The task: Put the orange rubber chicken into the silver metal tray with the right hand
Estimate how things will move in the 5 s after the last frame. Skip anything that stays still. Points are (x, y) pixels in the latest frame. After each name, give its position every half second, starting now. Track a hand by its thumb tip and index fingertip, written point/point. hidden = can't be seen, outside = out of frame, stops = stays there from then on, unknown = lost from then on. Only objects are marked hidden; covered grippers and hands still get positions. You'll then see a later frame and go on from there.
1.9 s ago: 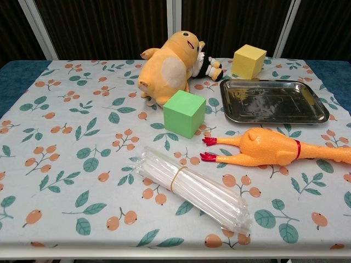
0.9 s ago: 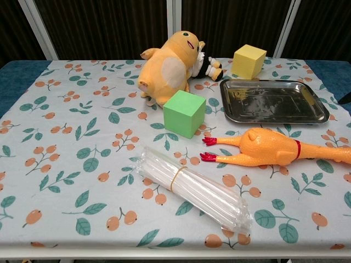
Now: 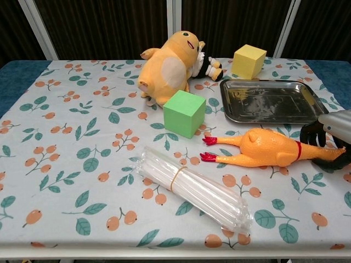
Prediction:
orange rubber chicken: (280, 150) (276, 112) (212, 64) (151, 28) (108, 16) (92, 12) (91, 13) (92, 14) (95, 12) (97, 9) (99, 8)
right robot hand: (313, 159)/(304, 144) (316, 115)/(308, 101) (257, 58)/(260, 43) (199, 13)/(207, 2) (166, 2)/(170, 0) outside outside (123, 14)/(126, 0) (133, 6)/(135, 0) (140, 1)/(141, 0) (138, 4)/(140, 0)
left robot hand: outside outside outside (35, 35)/(55, 11) (55, 44)/(66, 7) (61, 42)/(59, 7) (65, 38)/(59, 8) (66, 33)/(57, 9) (63, 32)/(55, 11) (60, 32)/(54, 11) (66, 30)/(57, 9)

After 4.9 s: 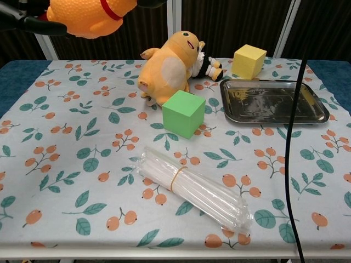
orange rubber chicken: (99, 8) (104, 13) (106, 15) (104, 18) (101, 17) (105, 16) (151, 13) (247, 29) (302, 75) (291, 76) (287, 82)
right robot hand: (137, 3)/(139, 0) (143, 13)/(145, 0) (138, 16)/(139, 0) (133, 19)/(136, 2) (133, 19)/(136, 2) (141, 15)/(145, 2) (197, 2)/(201, 0) (287, 28)/(291, 17) (338, 78)/(334, 63) (322, 81)/(317, 67) (314, 88)/(311, 74)
left robot hand: (66, 30)/(57, 9) (60, 36)/(57, 10) (67, 44)/(61, 11) (67, 43)/(59, 12) (61, 41)/(54, 10) (52, 40)/(49, 8) (31, 42)/(46, 5) outside outside outside outside

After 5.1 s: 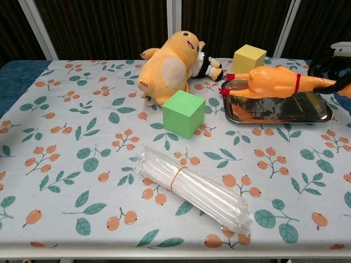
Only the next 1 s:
orange rubber chicken: (286, 83) (293, 90) (296, 93)
silver metal tray: (276, 101) (279, 106) (280, 108)
right robot hand: (313, 90)/(310, 76) (326, 107)/(308, 72) outside

